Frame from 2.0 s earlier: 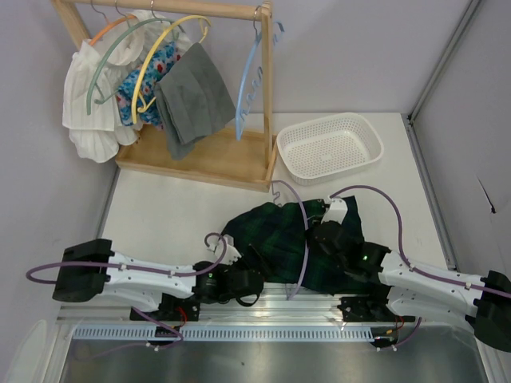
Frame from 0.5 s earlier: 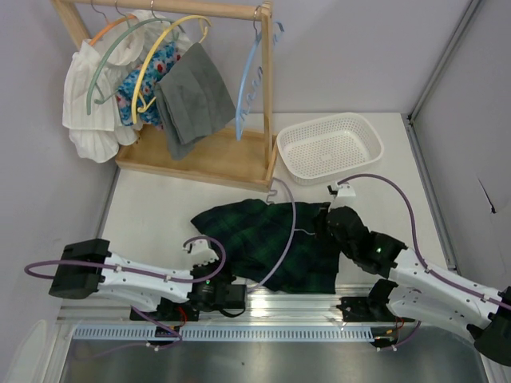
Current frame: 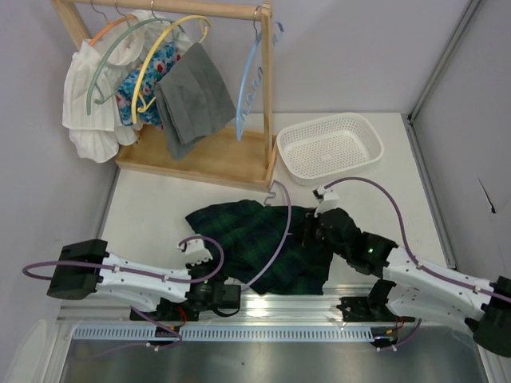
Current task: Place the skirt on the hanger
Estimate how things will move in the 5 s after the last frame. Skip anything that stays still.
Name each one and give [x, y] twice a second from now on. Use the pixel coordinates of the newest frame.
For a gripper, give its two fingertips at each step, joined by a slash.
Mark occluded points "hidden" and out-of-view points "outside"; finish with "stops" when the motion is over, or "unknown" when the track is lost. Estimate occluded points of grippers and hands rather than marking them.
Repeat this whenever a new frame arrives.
dark green plaid skirt: [269, 243] [270, 243] [270, 243] [270, 243] [267, 241] [270, 241] [280, 236] [287, 226] [284, 223] stops
lavender hanger: [276, 235] [276, 236] [275, 236] [275, 236] [278, 228] [285, 224] [293, 214] [297, 201] [293, 196] [288, 194] [283, 191]
robot's left gripper: [216, 261]/[216, 261] [217, 261]/[217, 261] [217, 261]/[217, 261] [217, 262]/[217, 262] [216, 261]/[216, 261] [219, 260]/[219, 260] [221, 258]/[243, 249] [223, 220]/[247, 215] [244, 215]/[268, 226] [258, 186]/[284, 190] [275, 177]/[291, 169]
robot's right gripper: [292, 228]/[293, 228] [275, 248]/[282, 248] [274, 249]/[282, 250] [272, 248]/[278, 249] [283, 243]/[284, 243] [293, 241]/[294, 241] [300, 230]/[301, 230] [309, 208]/[310, 208] [306, 204]/[307, 203] [297, 206]/[298, 205] [297, 200]/[298, 199]

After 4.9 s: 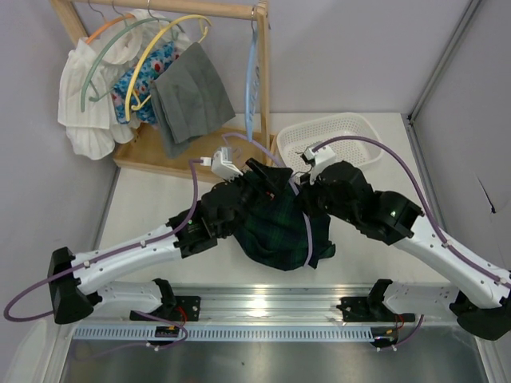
dark green plaid skirt: [282, 226] [280, 224] [278, 222] [273, 220] [264, 227] [258, 228] [256, 227] [263, 218] [260, 224] [251, 238] [248, 239]
lavender hanger: [283, 191] [278, 190] [273, 189] [264, 188] [254, 194] [248, 196] [245, 196] [239, 197] [235, 203] [234, 207] [239, 203]
robot's left gripper: [273, 178]/[290, 169] [294, 165]/[295, 164] [289, 166]/[289, 166] [277, 162]/[277, 162] [267, 167]/[267, 167] [260, 169]/[260, 169] [256, 170]/[256, 170] [247, 173]/[247, 173] [242, 181]/[242, 181] [242, 182]/[242, 182] [249, 177]/[249, 177]
robot's right gripper: [297, 199]/[298, 198] [296, 202]/[298, 201] [308, 205]/[325, 197] [322, 226]/[343, 225] [297, 224]/[313, 225] [294, 234]/[310, 236] [296, 234]/[296, 234] [323, 190]/[323, 190] [319, 165]/[319, 165] [304, 187]/[327, 188] [298, 213]/[312, 197]

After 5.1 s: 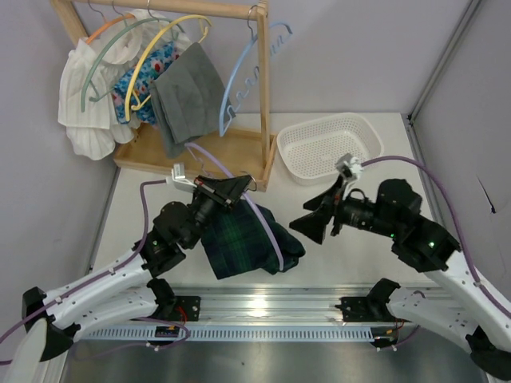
dark green plaid skirt: [248, 239] [251, 237] [264, 228] [278, 219] [282, 220] [289, 223] [291, 222] [291, 222] [291, 221] [290, 219] [286, 216]
lavender hanger: [240, 202] [242, 199] [258, 197] [273, 194] [279, 193] [286, 192] [287, 191] [287, 190] [287, 189] [290, 188] [296, 185]
robot's left gripper: [249, 176]/[249, 176] [251, 173]/[251, 173] [246, 178]/[247, 171] [230, 198]/[237, 189] [233, 224]/[241, 215] [244, 220]/[245, 215] [254, 224]/[254, 217] [258, 231]/[259, 220] [260, 224]/[260, 214] [265, 213]/[265, 210] [254, 210]/[254, 210]
robot's right gripper: [289, 222]/[303, 204] [255, 224]/[262, 216] [258, 217]/[259, 216] [276, 211]/[278, 210] [282, 211]/[283, 210] [291, 205]/[293, 204] [292, 209]/[294, 208] [292, 208]/[293, 207] [292, 208]/[293, 207] [291, 206]/[293, 205] [305, 198]/[307, 197]

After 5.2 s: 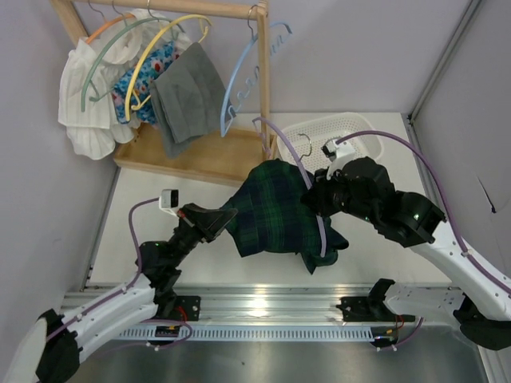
dark green plaid skirt: [284, 214] [283, 214] [278, 218] [275, 221] [273, 221] [269, 220] [265, 220] [264, 221] [276, 212] [289, 210] [292, 214]
lavender hanger: [299, 184] [301, 184] [299, 188] [299, 192] [299, 194] [296, 194] [294, 194] [295, 196] [298, 187] stops
robot's left gripper: [236, 208]/[236, 208] [232, 211]/[232, 211] [227, 214]/[227, 214] [217, 211]/[217, 211] [211, 212]/[211, 212] [208, 212]/[208, 212] [202, 212]/[202, 212] [200, 213]/[200, 213] [209, 216]/[209, 216] [229, 221]/[230, 220] [218, 207]/[236, 206]
robot's right gripper: [304, 196]/[306, 195] [307, 194]/[309, 193] [310, 194]/[313, 193] [314, 199]/[316, 198] [316, 201]/[319, 200] [316, 201]/[319, 200] [315, 204]/[317, 203] [314, 208]/[316, 208] [323, 186]/[325, 186] [318, 187]/[320, 186] [318, 187]/[320, 186]

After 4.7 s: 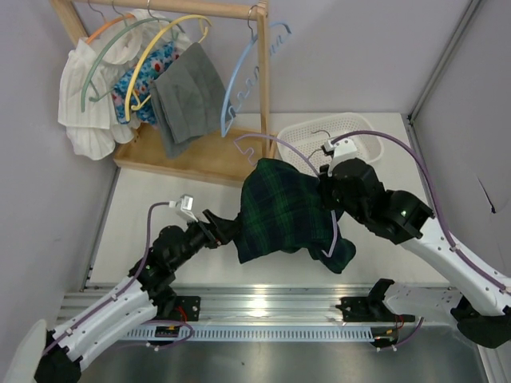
dark green plaid skirt: [291, 214] [293, 213] [290, 217] [278, 212] [262, 215] [245, 216] [238, 215] [225, 211] [210, 205] [199, 203] [209, 207]
lavender hanger: [301, 184] [298, 184] [282, 189] [268, 183] [254, 178] [237, 181] [229, 178] [215, 173] [200, 167] [186, 164] [195, 172]
robot's left gripper: [230, 225]/[242, 222] [206, 195]/[222, 197] [264, 207]/[269, 209] [261, 203]/[271, 207] [206, 181]/[215, 191] [226, 170]/[238, 170] [228, 171]/[237, 164] [250, 156]/[250, 156] [238, 149]/[238, 149] [208, 138]/[208, 138] [226, 150]/[226, 150]
robot's right gripper: [319, 187]/[321, 186] [319, 188]/[321, 187] [299, 188]/[301, 186] [289, 182]/[291, 180] [282, 179]/[284, 178] [261, 182]/[262, 181] [256, 178]/[258, 176] [246, 183]/[247, 181] [269, 176]/[291, 160] [277, 206]/[298, 189] [240, 218]/[253, 194]

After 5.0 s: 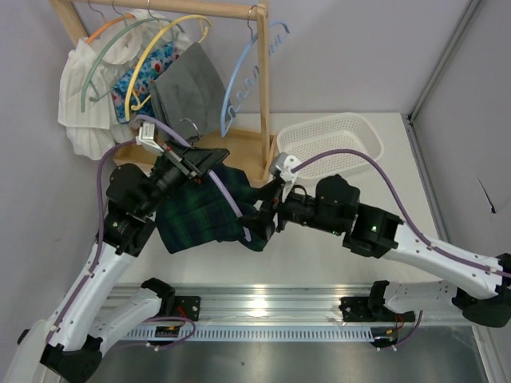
dark green plaid skirt: [210, 207] [218, 198] [215, 199] [219, 196] [219, 202] [232, 216] [238, 226] [233, 214] [229, 201] [233, 192] [235, 190]
lavender hanger: [196, 172] [202, 168] [210, 172] [207, 172] [208, 177] [224, 194] [230, 207] [220, 194] [211, 181] [213, 170] [216, 164]
robot's left gripper: [227, 150]/[227, 150] [230, 148]/[230, 147] [202, 157]/[214, 148] [180, 161]/[201, 150] [188, 159]/[214, 150] [184, 168]/[210, 161] [185, 178]/[211, 171] [202, 182]/[229, 178] [193, 177]/[213, 171] [202, 171]/[215, 168] [209, 161]/[211, 160]
robot's right gripper: [237, 219]/[250, 195] [225, 203]/[226, 202] [220, 201]/[221, 200] [210, 197]/[211, 196] [206, 202]/[208, 201] [222, 222]/[223, 221] [236, 238]/[237, 237] [220, 219]/[222, 218] [207, 210]/[209, 209] [201, 199]/[203, 198] [197, 194]/[206, 191]

